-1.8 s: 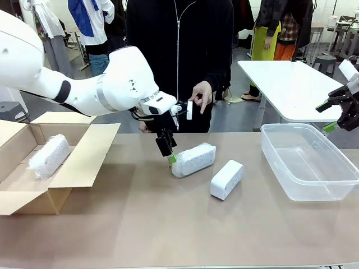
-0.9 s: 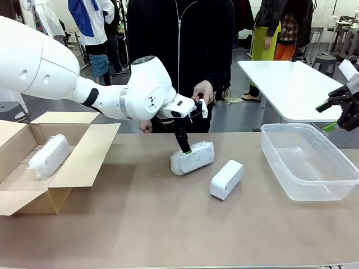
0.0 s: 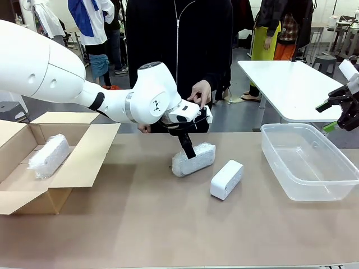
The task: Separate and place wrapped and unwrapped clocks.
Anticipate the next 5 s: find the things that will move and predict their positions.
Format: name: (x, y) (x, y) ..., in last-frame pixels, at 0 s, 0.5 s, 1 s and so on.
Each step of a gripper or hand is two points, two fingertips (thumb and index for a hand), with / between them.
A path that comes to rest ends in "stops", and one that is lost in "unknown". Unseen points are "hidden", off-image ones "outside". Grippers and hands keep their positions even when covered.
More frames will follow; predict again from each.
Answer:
bubble-wrapped clock: (194, 160) (195, 160) (195, 160) (194, 160) (194, 160) (194, 160) (194, 160) (193, 159) (191, 157) (188, 153) (175, 135)
hand on the right: (187, 100)/(200, 111) (190, 100)/(203, 113) (190, 100)/(203, 113) (189, 100)/(202, 112) (189, 100)/(202, 112) (189, 100)/(202, 112) (188, 101)/(202, 113) (189, 98)/(201, 109) (191, 88)/(199, 96) (195, 86)/(200, 91) (209, 115)/(212, 118)
robot's left gripper: (194, 160)/(189, 146) (197, 160)/(191, 146) (197, 160)/(190, 146) (198, 157)/(191, 143) (198, 158)/(191, 145) (197, 164)/(190, 151) (192, 167)/(190, 157) (190, 163)/(190, 160) (189, 164)/(188, 157) (184, 157)/(184, 156) (171, 142)/(174, 136)

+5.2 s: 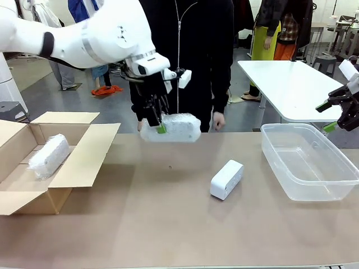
bubble-wrapped clock: (171, 128) (167, 126) (163, 125) (160, 123) (160, 123) (155, 120) (130, 104) (93, 93) (67, 102) (61, 117) (62, 129)
hand on the right: (215, 127)/(217, 129) (213, 128)/(216, 131) (211, 130)/(214, 132) stops
robot's left gripper: (166, 132)/(167, 129) (151, 127)/(156, 118) (152, 129)/(157, 121) (152, 128)/(157, 120) (152, 128)/(157, 120) (150, 128)/(155, 119) (122, 108)/(125, 100) (89, 95)/(84, 87) (70, 108)/(60, 101) (65, 122)/(54, 118) (66, 134)/(55, 130)

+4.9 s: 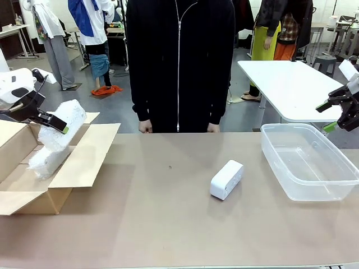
bubble-wrapped clock: (62, 126) (59, 141) (54, 146) (61, 163) stops
robot's left gripper: (66, 131)/(55, 127) (63, 144)/(52, 141) (59, 149)/(45, 145) (61, 145)/(42, 140) (59, 133)/(39, 129) (57, 123)/(35, 119) (57, 122)/(35, 118) (57, 122)/(35, 118) (57, 122)/(35, 118) (54, 125)/(34, 119) (28, 129)/(16, 118)

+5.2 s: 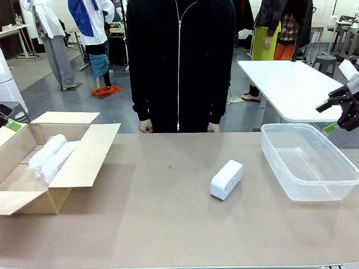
hand on the left: (151, 132)/(147, 133) (151, 132)/(147, 133) (150, 132)/(147, 133) (150, 132)/(146, 133) (150, 132)/(146, 133) (150, 132)/(146, 133) (148, 132)/(144, 133) (141, 133)/(137, 134) (139, 133)/(136, 135) (144, 133)/(140, 134) (149, 133)/(145, 134)
hand on the right: (209, 132)/(213, 133) (209, 132)/(213, 133) (208, 132)/(212, 133) (208, 132)/(212, 133) (208, 132)/(212, 133) (207, 126)/(214, 130) (205, 112)/(220, 122) (202, 106)/(221, 117) (199, 105)/(219, 117) (200, 105)/(219, 118) (202, 106)/(220, 119)
robot's left gripper: (18, 129)/(10, 114) (8, 134)/(9, 115) (8, 136)/(14, 117) (4, 131)/(12, 112) stops
robot's right gripper: (317, 112)/(324, 130) (317, 112)/(324, 130) (317, 112)/(324, 130) (317, 112)/(324, 130) (317, 112)/(324, 130) (317, 112)/(324, 130) (317, 112)/(324, 130) (317, 112)/(324, 130) (317, 112)/(324, 130) (315, 112)/(322, 130) (292, 106)/(303, 126)

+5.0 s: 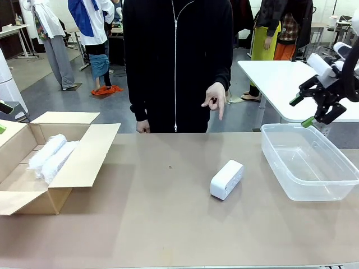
robot's right gripper: (292, 106)/(303, 126) (269, 110)/(288, 131) (249, 135)/(271, 157) (231, 157)/(254, 180) (225, 171)/(243, 196) (228, 166)/(245, 190) (222, 163)/(239, 184) (225, 164)/(242, 184) (224, 162)/(242, 182) (224, 162)/(242, 182) (222, 165)/(240, 184)

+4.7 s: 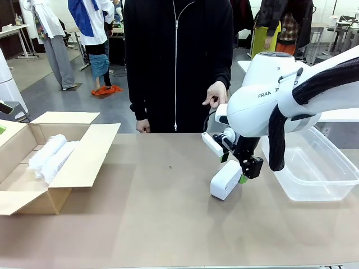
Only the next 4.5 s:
unwrapped white clock: (227, 180) (227, 180) (227, 180) (227, 180) (227, 180) (227, 179) (235, 178) (239, 160) (243, 142) (243, 133)
hand on the right: (203, 104)/(222, 117) (203, 104)/(222, 117) (203, 104)/(222, 117) (203, 104)/(222, 117) (203, 104)/(222, 118) (203, 104)/(222, 118) (203, 67)/(208, 72) (205, 94)/(209, 97) (206, 120)/(210, 122) (207, 131)/(211, 132)
robot's right gripper: (224, 162)/(241, 182) (222, 167)/(239, 186) (216, 173)/(233, 192) (219, 177)/(237, 196) (222, 175)/(234, 187) (227, 181)/(228, 183) (232, 177)/(239, 184) (243, 165)/(244, 166) (242, 142)/(248, 149) (241, 134)/(243, 137)

